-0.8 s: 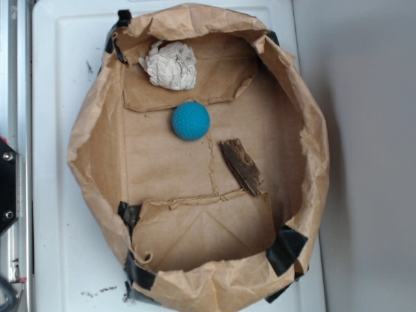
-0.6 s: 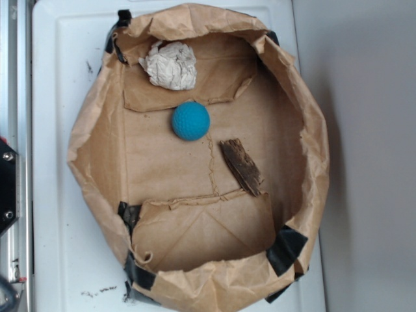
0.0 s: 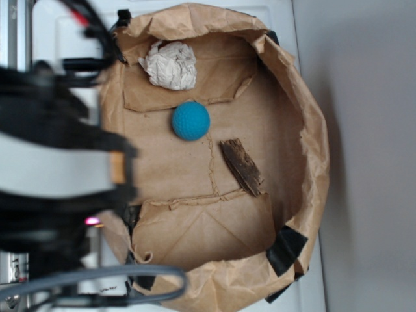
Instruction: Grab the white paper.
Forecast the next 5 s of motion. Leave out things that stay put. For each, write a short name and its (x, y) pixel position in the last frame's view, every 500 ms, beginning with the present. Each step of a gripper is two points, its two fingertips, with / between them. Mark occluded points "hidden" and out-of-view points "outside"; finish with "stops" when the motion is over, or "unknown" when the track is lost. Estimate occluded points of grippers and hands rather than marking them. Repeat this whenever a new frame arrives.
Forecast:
blue dimpled ball: (190, 121) hidden hidden (190, 121) (190, 121) (190, 121) (190, 121) (194, 118) (195, 118) (175, 139) (163, 150)
black robot gripper: (84, 136)/(84, 198) (201, 85)/(239, 136) (180, 72)/(217, 116) (159, 60)/(194, 96) (155, 49)/(192, 83) (160, 41)/(197, 73) (181, 49)/(214, 81) (187, 54)/(220, 86) (188, 55)/(221, 87) (174, 50)/(208, 82) (168, 50)/(202, 81)

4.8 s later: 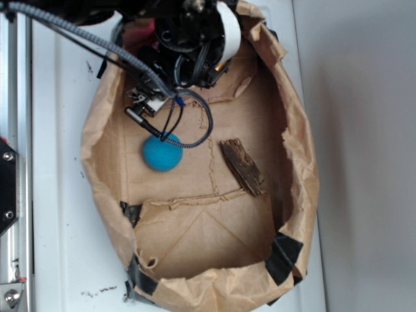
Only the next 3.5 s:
blue dimpled ball: (162, 152) (165, 146) (167, 139) (168, 137) (158, 149) (161, 140) (176, 143) (179, 143)
black robot gripper: (166, 47)/(200, 79) (171, 53)/(205, 85) (177, 58)/(209, 92) (177, 59)/(210, 94) (169, 55)/(203, 89) (157, 48)/(191, 79) (155, 52)/(191, 81) (161, 60)/(185, 80)

